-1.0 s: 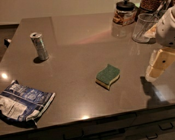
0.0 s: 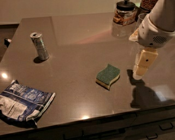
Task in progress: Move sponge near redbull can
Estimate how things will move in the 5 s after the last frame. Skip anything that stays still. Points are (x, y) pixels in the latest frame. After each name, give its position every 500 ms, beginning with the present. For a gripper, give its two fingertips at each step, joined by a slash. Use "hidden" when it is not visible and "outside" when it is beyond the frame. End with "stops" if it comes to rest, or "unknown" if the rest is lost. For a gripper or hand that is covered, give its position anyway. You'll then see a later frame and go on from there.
green and yellow sponge: (108, 77) (108, 77) (108, 77) (108, 77) (108, 77) (106, 75) (103, 72) (89, 66) (74, 61) (66, 59) (62, 58)
robot gripper: (137, 78)/(130, 39) (127, 78)/(118, 44) (120, 80)/(112, 49) (118, 85)/(109, 55) (115, 89)/(107, 62) (110, 84)/(105, 66) (106, 78)/(103, 65) (91, 71)/(88, 59) (77, 65)/(74, 54) (68, 63)/(65, 52) (64, 62)/(61, 51)

